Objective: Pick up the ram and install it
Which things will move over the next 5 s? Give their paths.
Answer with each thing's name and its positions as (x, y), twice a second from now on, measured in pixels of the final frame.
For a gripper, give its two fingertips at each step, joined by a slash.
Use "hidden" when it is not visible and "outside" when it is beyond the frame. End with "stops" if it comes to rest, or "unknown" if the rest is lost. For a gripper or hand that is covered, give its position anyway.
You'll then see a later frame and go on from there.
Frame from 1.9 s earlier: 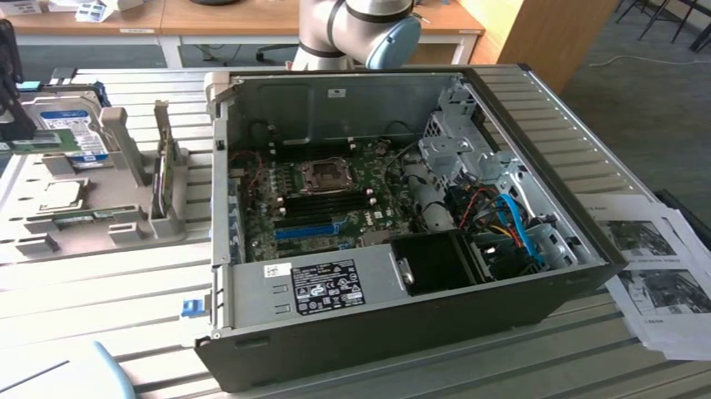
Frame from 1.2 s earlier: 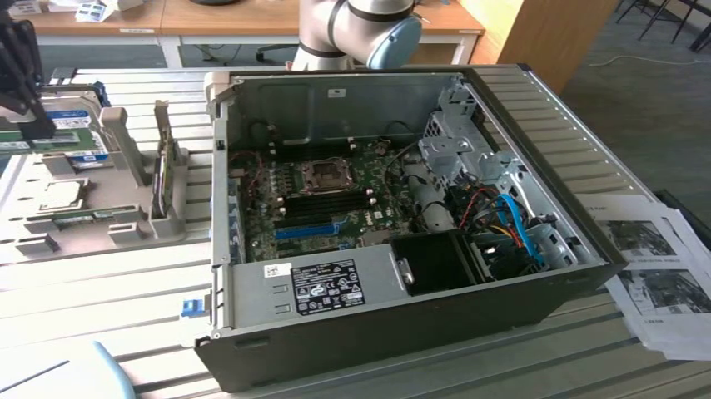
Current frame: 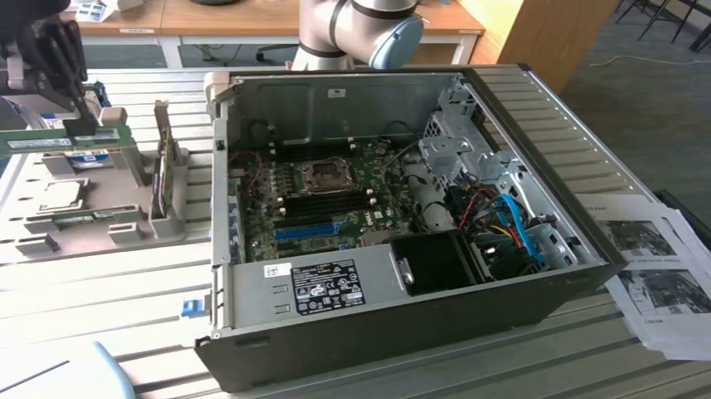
green RAM stick: (60, 139) (62, 138) (62, 137) (61, 135) (65, 135) (76, 134) (91, 134) (107, 133) (124, 133) (141, 132) (158, 130)
black robot gripper: (81, 134)/(84, 130) (83, 133)/(86, 129) (83, 132)/(86, 128) (82, 131)/(86, 126) (87, 131)/(90, 126) (99, 130)/(101, 125) (114, 129)/(117, 124) (131, 128)/(133, 123) (147, 127)/(150, 123) (163, 126)/(165, 122) (180, 126)/(181, 121)

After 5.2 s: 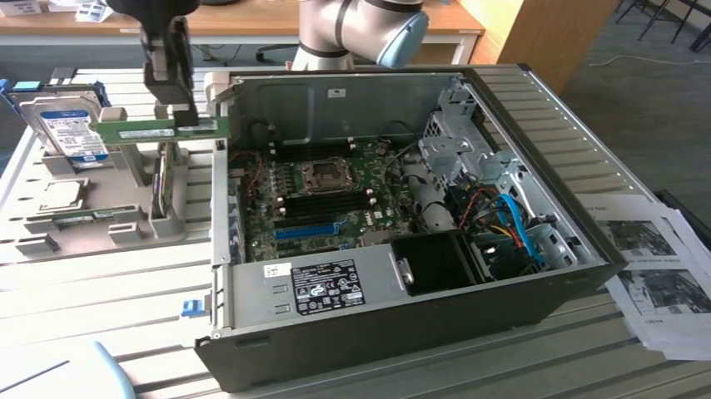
green RAM stick: (164, 130) (180, 129) (196, 129) (211, 128) (227, 127) (244, 126) (261, 125) (279, 124) (295, 123) (312, 122) (325, 121)
black robot gripper: (187, 125)/(188, 121) (202, 124)/(203, 120) (218, 123)/(219, 119) (233, 122)/(234, 118) (249, 122)/(250, 117) (267, 121)/(267, 116) (284, 120)/(285, 115) (302, 119)/(302, 115) (320, 118)/(320, 114) (338, 118)/(338, 113) (350, 117)/(350, 112)

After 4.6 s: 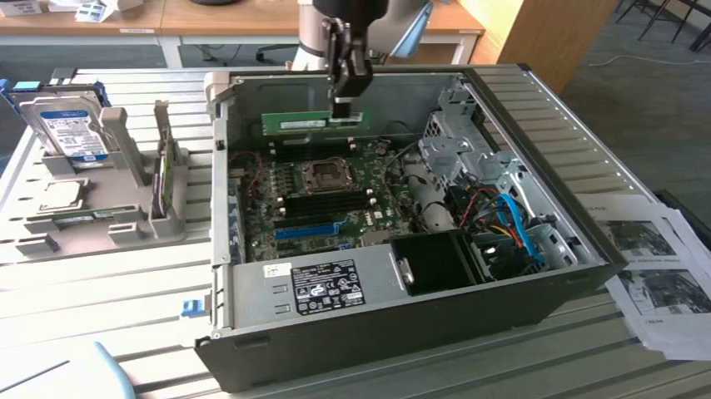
green RAM stick: (315, 122) (327, 121) (334, 122) (334, 125) (333, 127) (333, 129) (333, 129) (333, 130) (333, 132) (333, 137) (333, 141)
black robot gripper: (341, 117)/(341, 113) (352, 117)/(352, 112) (359, 117)/(359, 113) (358, 120)/(358, 115) (358, 122)/(358, 118) (358, 123)/(358, 119) (358, 123)/(358, 119) (358, 124)/(358, 120) (358, 126)/(358, 122) (357, 131)/(357, 127) (356, 136)/(356, 132)

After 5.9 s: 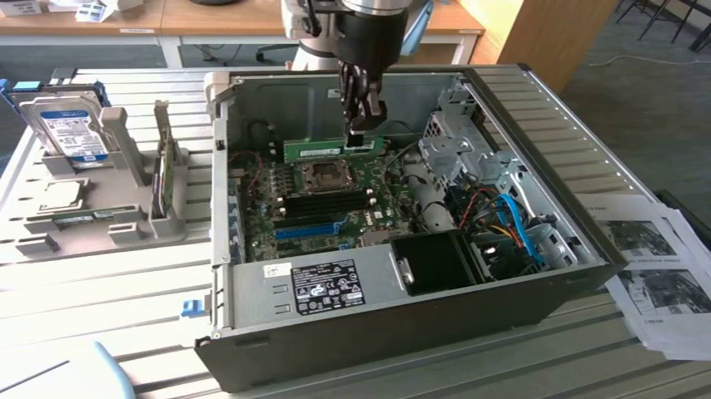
green RAM stick: (332, 150) (332, 155) (331, 160) (331, 165) (330, 170) (330, 174) (330, 179) (330, 183) (330, 187) (329, 192) (329, 195)
black robot gripper: (354, 145)/(354, 141) (354, 150)/(354, 146) (353, 155)/(353, 151) (353, 160)/(353, 156) (352, 165)/(352, 161) (351, 170)/(351, 165) (351, 174)/(351, 170) (350, 179)/(350, 174) (349, 183)/(349, 178) (349, 187)/(349, 183) (348, 191)/(348, 187)

